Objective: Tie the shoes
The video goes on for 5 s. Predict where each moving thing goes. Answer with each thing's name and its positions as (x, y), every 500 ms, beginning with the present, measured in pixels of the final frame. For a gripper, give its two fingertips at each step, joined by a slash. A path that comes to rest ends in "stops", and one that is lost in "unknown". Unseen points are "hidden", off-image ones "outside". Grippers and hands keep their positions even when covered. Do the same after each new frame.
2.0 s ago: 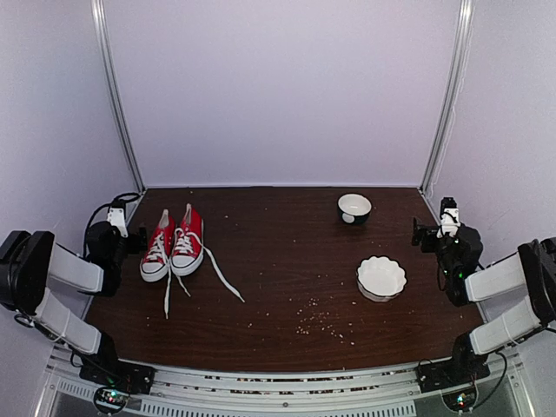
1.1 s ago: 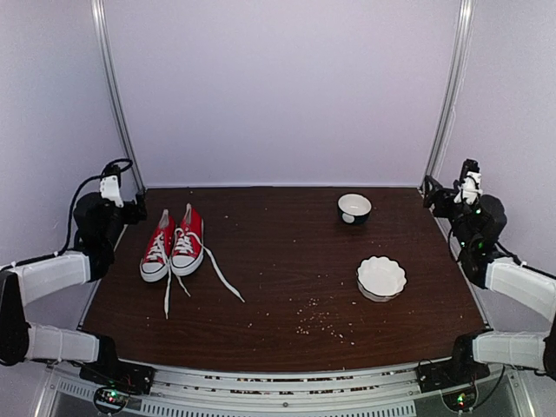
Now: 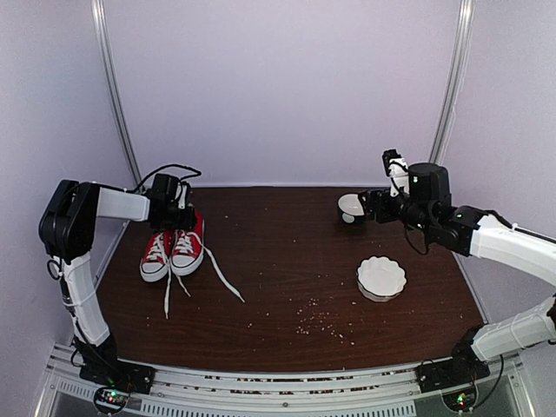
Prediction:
red sneaker: (188, 242) (222, 267) (249, 282) (260, 286) stops
white shoelace: (197, 257) (220, 280) (249, 295) stops
left gripper: (192, 219)/(187, 224) (233, 239)/(225, 250) (255, 254)/(250, 266) (260, 240)/(254, 253) (237, 243)/(229, 257) (216, 296)/(206, 309) (218, 294)/(209, 306) (215, 291)/(211, 296) stops
right gripper: (359, 195)/(365, 216) (347, 233)/(361, 259) (320, 274)/(340, 295) (299, 334)/(327, 341) (283, 370)/(313, 366) (276, 374)/(307, 367) (288, 374)/(317, 366) (295, 364)/(323, 358) (268, 364)/(296, 356) (264, 360)/(289, 352) (267, 361)/(290, 350)

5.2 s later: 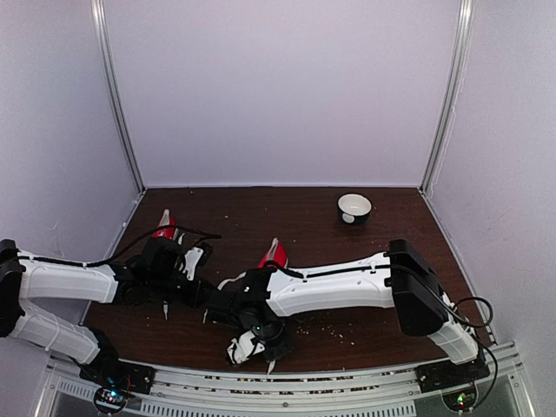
red sneaker: (261, 285) (261, 285) (261, 285) (267, 286) (273, 288) stops
white shoelace: (252, 297) (252, 297) (254, 299) (264, 301) (272, 301) (270, 298) (265, 294) (265, 292) (264, 287) (269, 283) (271, 285)
left gripper: (218, 290)/(215, 295) (219, 291)/(216, 296) (222, 295)/(218, 299) (238, 303)/(234, 307) (250, 304)/(246, 308) (237, 293)/(234, 297) (217, 281)/(214, 284) (216, 281)/(214, 284) (216, 281)/(214, 284) (227, 288)/(224, 291) (245, 298)/(242, 301)
right gripper: (268, 361)/(291, 349) (276, 369)/(302, 357) (288, 337)/(311, 334) (294, 299)/(313, 305) (300, 291)/(317, 302) (295, 319)/(314, 322) (279, 359)/(302, 347) (280, 360)/(296, 347) (303, 325)/(308, 324) (313, 275)/(316, 278) (303, 288)/(307, 292)

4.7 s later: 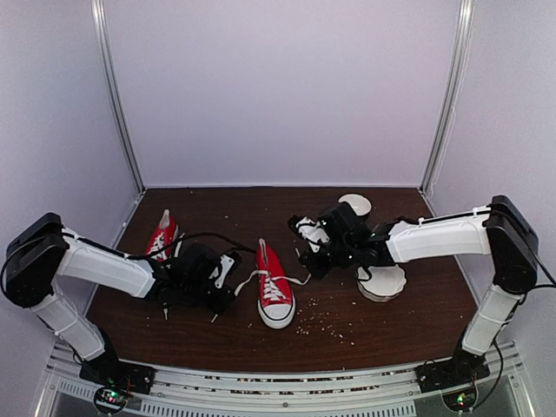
left gripper: (236, 295)/(234, 298) (254, 301)/(250, 304) (252, 287)/(249, 290) (236, 260)/(233, 264) (241, 258)/(238, 261) (268, 270)/(265, 274) (266, 270)/(264, 274) (265, 271)/(262, 274) (264, 271)/(262, 275) (265, 272)/(262, 276) (259, 270)/(254, 277)
right gripper: (309, 273)/(313, 276) (297, 302)/(302, 306) (301, 286)/(305, 289) (296, 252)/(299, 256) (249, 236)/(252, 239) (254, 251)/(256, 254) (258, 263)/(261, 267) (263, 276)/(266, 280) (266, 285)/(270, 289) (264, 279)/(268, 284) (268, 269)/(272, 273)

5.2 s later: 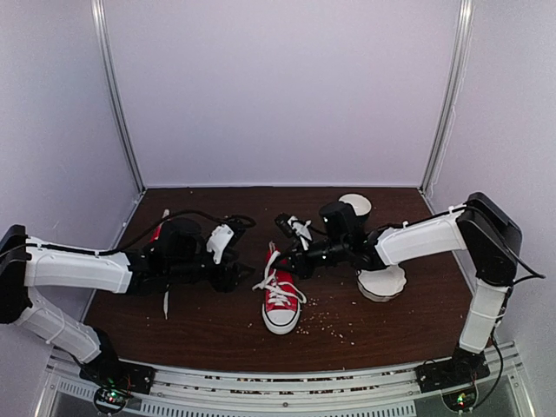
left gripper: (255, 268)/(248, 277) (265, 281)/(262, 288) (268, 279)/(265, 285) (266, 274)/(263, 278) (263, 266)/(261, 270) (261, 263)/(260, 266) stops
right gripper: (272, 263)/(275, 268) (278, 255)/(281, 259) (279, 254)/(282, 258) (281, 252)/(284, 256) (282, 249)/(286, 254) (293, 254)/(299, 260) (283, 280)/(290, 286) (271, 290)/(277, 298) (273, 275)/(279, 284) stops

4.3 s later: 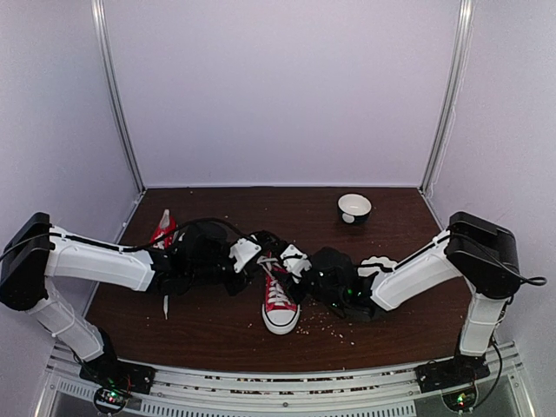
left gripper: (261, 260)/(259, 263) (260, 260)/(259, 263) (260, 260)/(258, 263) (262, 264)/(260, 267) (264, 267)/(262, 270) (265, 267)/(263, 270) (265, 267)/(263, 271) (265, 267)/(263, 272) (266, 267)/(262, 273) (265, 270)/(262, 276) (265, 275)/(262, 279)
right gripper: (273, 268)/(278, 277) (272, 273)/(278, 281) (272, 277)/(277, 284) (268, 287)/(272, 293) (268, 292)/(272, 297) (287, 295)/(292, 301) (298, 297)/(303, 303) (296, 295)/(300, 300) (293, 293)/(297, 297) (294, 294)/(298, 298) (296, 296)/(300, 300)

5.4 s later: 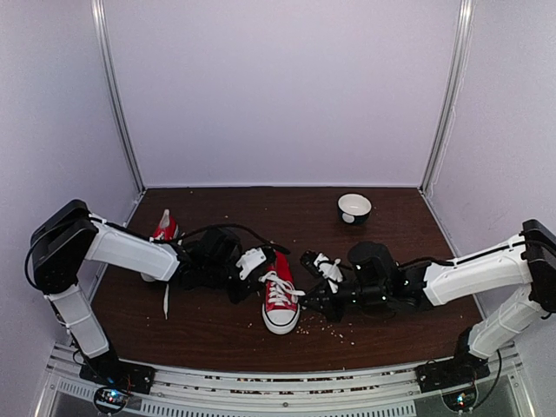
white shoelace: (280, 288) (286, 275) (280, 277) (277, 278) (278, 277) (277, 282) (283, 290) stops
left gripper: (264, 278)/(261, 281) (235, 261)/(233, 264) (194, 266)/(192, 270) (174, 267)/(172, 271) (186, 259)/(185, 262) (217, 257)/(215, 261) (234, 260)/(232, 264) (249, 229)/(248, 234) (248, 227)/(247, 231) (244, 229)/(243, 233) (238, 227)/(237, 231)
right gripper: (298, 298)/(301, 301) (351, 270)/(351, 275) (368, 264)/(369, 268) (378, 263)/(380, 267) (367, 257)/(369, 261) (339, 278)/(340, 285) (298, 279)/(309, 289) (265, 280)/(278, 286) (262, 275)/(271, 280) (262, 268)/(267, 273) (263, 264)/(265, 269)

